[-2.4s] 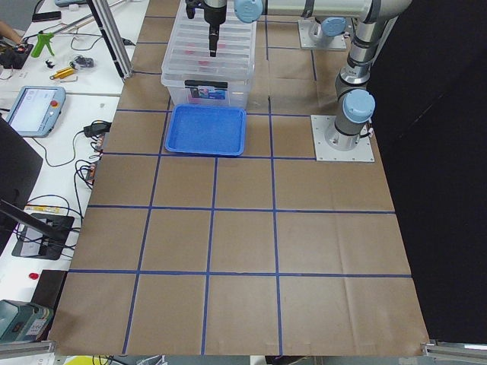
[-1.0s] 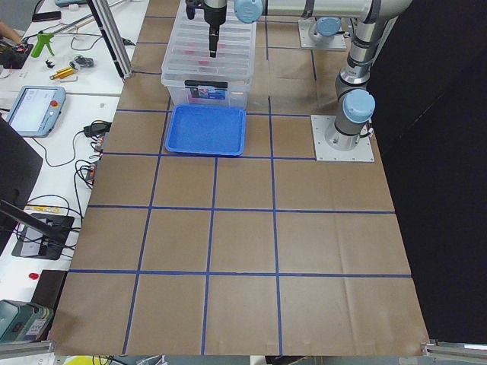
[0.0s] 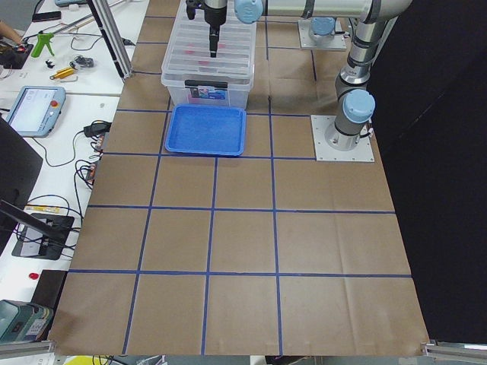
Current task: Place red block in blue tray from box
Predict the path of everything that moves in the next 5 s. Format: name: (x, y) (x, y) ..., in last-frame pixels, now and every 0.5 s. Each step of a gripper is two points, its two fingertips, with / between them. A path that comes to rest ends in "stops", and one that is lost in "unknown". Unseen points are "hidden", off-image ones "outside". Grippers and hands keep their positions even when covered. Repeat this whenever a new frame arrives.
clear plastic box lid: (212, 35) (213, 32) (214, 29) (215, 23) (216, 14) (217, 10) stops
robot's left gripper: (213, 57)/(215, 42) (213, 57)/(215, 42) (213, 57)/(215, 42) (213, 57)/(215, 42) (213, 57)/(215, 42) (213, 57)/(215, 42) (209, 58)/(219, 45) (204, 60)/(222, 51) (200, 66)/(220, 63) (200, 70)/(220, 69) (204, 78)/(222, 78)

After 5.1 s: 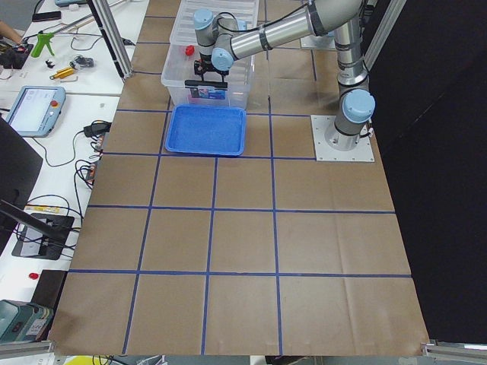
red block: hidden hidden hidden hidden hidden (215, 75) (213, 87) (210, 109) (209, 119) (208, 126) (208, 128)
robot's left gripper: (205, 80)/(223, 80) (208, 87)/(226, 87) (210, 91)/(226, 90) (215, 90)/(222, 90) (212, 76)/(219, 75) (213, 71)/(220, 70) (209, 87)/(218, 87) (207, 110)/(215, 109) (208, 121)/(216, 121) (206, 124)/(213, 124) (204, 126)/(213, 126)

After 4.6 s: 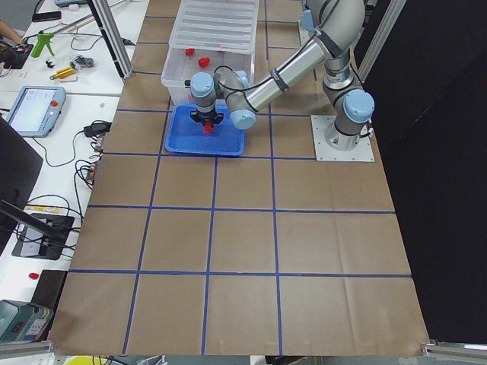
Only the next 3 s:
clear plastic box lid: (217, 13) (216, 20) (215, 27) (214, 32) (212, 36) stops
robot's left gripper: (205, 124)/(213, 125) (203, 126)/(214, 126) (200, 113)/(220, 112) (209, 86)/(230, 81) (214, 71)/(233, 61) (217, 69)/(232, 56) (217, 67)/(224, 51)

